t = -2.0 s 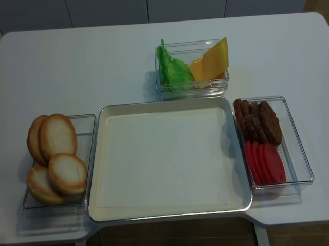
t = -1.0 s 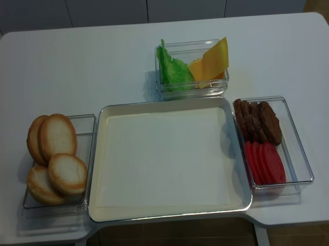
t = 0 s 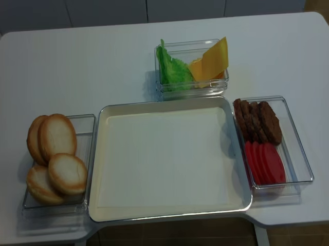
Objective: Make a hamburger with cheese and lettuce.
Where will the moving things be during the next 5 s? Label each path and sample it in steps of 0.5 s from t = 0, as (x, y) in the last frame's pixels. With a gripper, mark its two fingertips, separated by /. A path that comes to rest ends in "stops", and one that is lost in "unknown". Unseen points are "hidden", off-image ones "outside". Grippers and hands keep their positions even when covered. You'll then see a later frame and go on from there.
flat toasted bun half: (43, 140) (43, 140) (43, 140) (43, 140) (43, 140) (43, 140) (43, 140) (43, 140) (44, 140) (44, 138) (38, 122)
black robot gripper: outside outside (21, 114)/(8, 115) (26, 122)/(11, 123) (32, 131)/(14, 134) (35, 135)/(18, 139) (36, 135)/(21, 138) (38, 134)/(24, 138) (37, 135)/(28, 138) (36, 133)/(30, 136) (28, 118)/(22, 121)

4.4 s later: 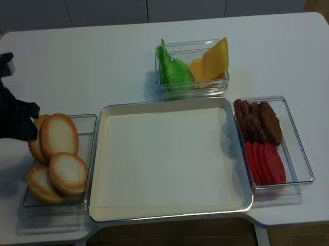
flat toasted bun half: (44, 139) (38, 124) (33, 109) (27, 94) (48, 79) (88, 74) (147, 89) (176, 113) (182, 138) (171, 140) (170, 152)
thick toasted bun half: (59, 138) (63, 138) (67, 137) (71, 137) (71, 142) (71, 145) stops
black robot gripper: (37, 135)/(31, 138) (29, 120)/(23, 123) (21, 105)/(15, 109) (13, 91)/(8, 94) (33, 74)/(27, 78) (71, 67)/(65, 71) (130, 81)/(125, 85) (160, 104)/(155, 107) (168, 129)/(163, 133) (159, 133)/(154, 136) (158, 144)/(153, 147)

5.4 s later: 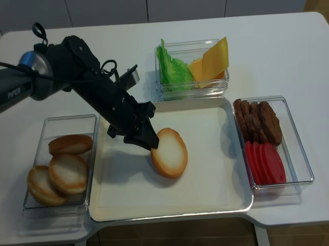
black robot gripper: (157, 145)/(152, 148) (164, 138)/(152, 145) (165, 117)/(151, 124) (115, 98)/(97, 102) (65, 80)/(44, 80) (30, 100)/(10, 103) (8, 169)/(1, 172) outside outside outside outside

